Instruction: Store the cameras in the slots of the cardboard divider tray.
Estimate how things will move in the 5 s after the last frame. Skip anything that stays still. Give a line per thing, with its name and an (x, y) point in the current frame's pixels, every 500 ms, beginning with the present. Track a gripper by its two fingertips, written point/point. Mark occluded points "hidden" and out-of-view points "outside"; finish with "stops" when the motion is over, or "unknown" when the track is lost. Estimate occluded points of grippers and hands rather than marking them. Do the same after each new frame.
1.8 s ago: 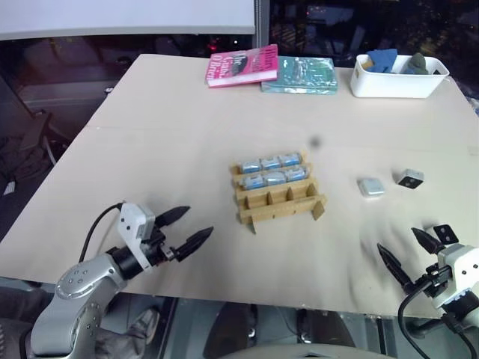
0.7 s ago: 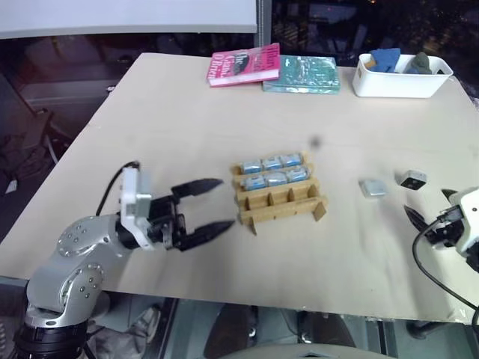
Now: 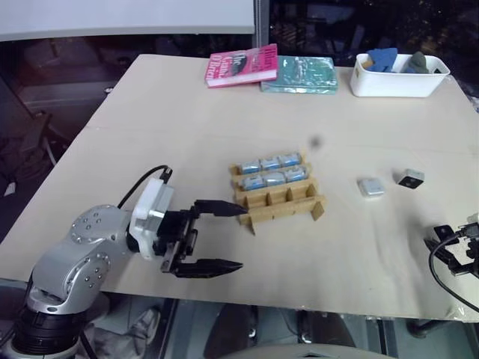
small silver camera with black face: (444, 236) (444, 236) (441, 236) (338, 176) (327, 169) (317, 163) (313, 158) (300, 175) (303, 180) stops
left gripper: (249, 211)/(243, 265) (242, 206)/(240, 258) (237, 201)/(238, 251) (264, 155)/(281, 171) (287, 159)/(302, 171) (307, 163)/(318, 169) (306, 160)/(312, 163) (295, 174)/(300, 179) (299, 178)/(303, 185) stops
right gripper: (424, 239)/(457, 229) (423, 241)/(456, 227) (429, 242)/(452, 229) (329, 187)/(346, 162) (318, 182)/(332, 154) (309, 178)/(320, 148) (301, 191)/(328, 150) (358, 226)/(386, 188) (374, 242)/(404, 203) (376, 225)/(401, 187) (374, 220)/(400, 182)

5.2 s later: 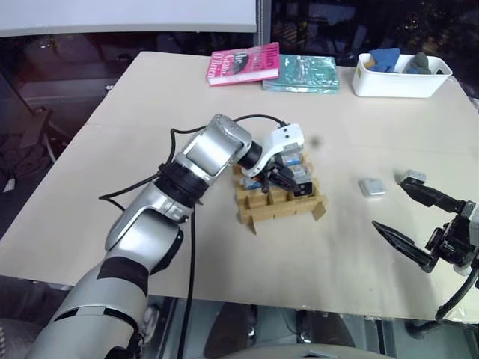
small silver camera with black face: (411, 179) (411, 179) hidden hidden (411, 179) (411, 179) (411, 179) (411, 179) (411, 179) (396, 166) (337, 142)
left gripper: (296, 181)/(299, 188) (302, 156)/(314, 183) (262, 152)/(277, 181) (245, 164)/(259, 199) (244, 165)/(259, 200) (245, 165)/(261, 200) (246, 165)/(263, 200) (246, 165)/(263, 200) (246, 165)/(262, 199) (248, 156)/(266, 189) (258, 129)/(281, 163)
right gripper: (372, 221)/(400, 182) (363, 214)/(391, 181) (363, 199)/(391, 184) (364, 194)/(391, 182) (383, 176)/(413, 168) (394, 174)/(424, 173) (393, 178)/(424, 175) (394, 176)/(423, 174) (398, 179)/(421, 174) (385, 166)/(406, 161) (328, 142)/(346, 137)

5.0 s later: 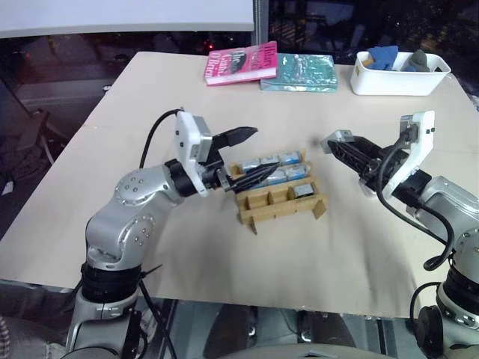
small silver camera with black face: (337, 142) (320, 139) (314, 139) (305, 126) (306, 119) (295, 184) (288, 188) (278, 185) (282, 192) stops
left gripper: (258, 129)/(281, 163) (290, 120)/(311, 162) (306, 132)/(316, 158) (299, 123)/(306, 137) (300, 119)/(305, 124) (289, 180)/(294, 188) (282, 185)/(287, 194) (273, 183)/(277, 191) (276, 180)/(283, 199) (278, 157)/(291, 186) (252, 165)/(269, 194)
right gripper: (328, 142)/(346, 137) (312, 139)/(328, 135) (308, 138)/(323, 135) (333, 178)/(358, 159) (361, 214)/(394, 182) (358, 233)/(396, 200) (356, 231)/(394, 197) (353, 242)/(389, 206) (350, 239)/(381, 201) (346, 228)/(376, 195) (364, 187)/(394, 178)

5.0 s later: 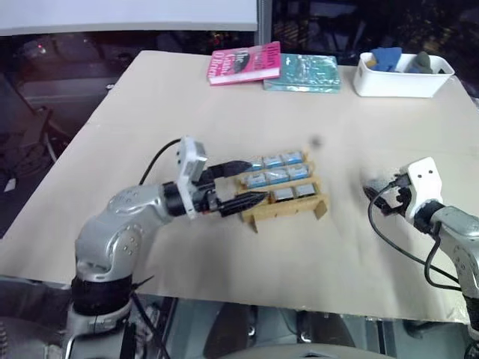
small silver camera: (375, 188) (375, 188) (379, 182) (340, 180) (326, 180) (324, 180) (290, 171) (253, 189) (260, 195) stops
left gripper: (252, 165)/(269, 194) (243, 171)/(262, 203) (249, 164)/(268, 191) (281, 165)/(297, 180) (304, 170)/(319, 180) (312, 177)/(317, 180) (275, 167)/(281, 173) (245, 184)/(249, 193) (254, 187)/(256, 196) (251, 190)/(253, 198) (251, 191)/(254, 200)
right gripper: (364, 187)/(394, 178) (360, 193)/(392, 182) (368, 189)/(391, 179) (330, 191)/(346, 167) (316, 192)/(331, 163) (313, 192)/(329, 165) (328, 218)/(350, 179) (356, 235)/(378, 197) (349, 244)/(371, 207) (350, 246)/(373, 205) (348, 238)/(370, 193)

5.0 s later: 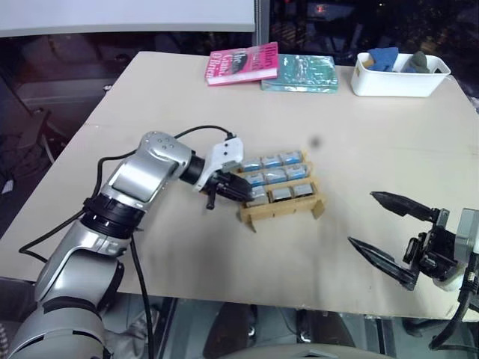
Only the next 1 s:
left gripper: (251, 191)/(254, 200) (253, 171)/(258, 202) (212, 127)/(236, 145)
right gripper: (348, 238)/(370, 193) (346, 237)/(367, 192) (346, 218)/(369, 186)

